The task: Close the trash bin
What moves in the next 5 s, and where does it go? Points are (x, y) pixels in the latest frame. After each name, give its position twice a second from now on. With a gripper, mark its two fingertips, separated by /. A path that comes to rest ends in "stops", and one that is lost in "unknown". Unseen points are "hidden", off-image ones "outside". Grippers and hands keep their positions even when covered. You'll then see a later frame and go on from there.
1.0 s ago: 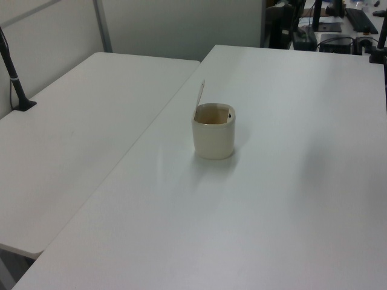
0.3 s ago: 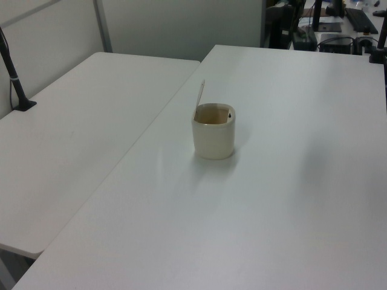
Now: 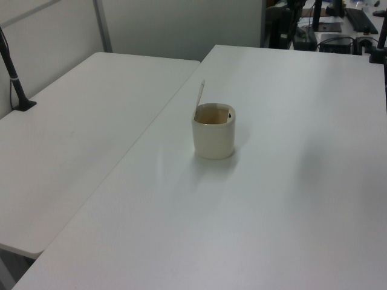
cream trash bin lid: (199, 99) (199, 99) (199, 99) (199, 99) (199, 99) (199, 99) (203, 102) (210, 108) (212, 111) stops
gripper: (291, 36)/(283, 46) (256, 52)/(250, 56) (218, 59)/(218, 59) (192, 68)/(192, 68) (188, 82)/(188, 82) (194, 84)/(194, 84) (208, 86)/(208, 86) (222, 98)/(222, 98) (225, 105)/(225, 105) (226, 112)/(226, 112) (248, 80)/(245, 81)

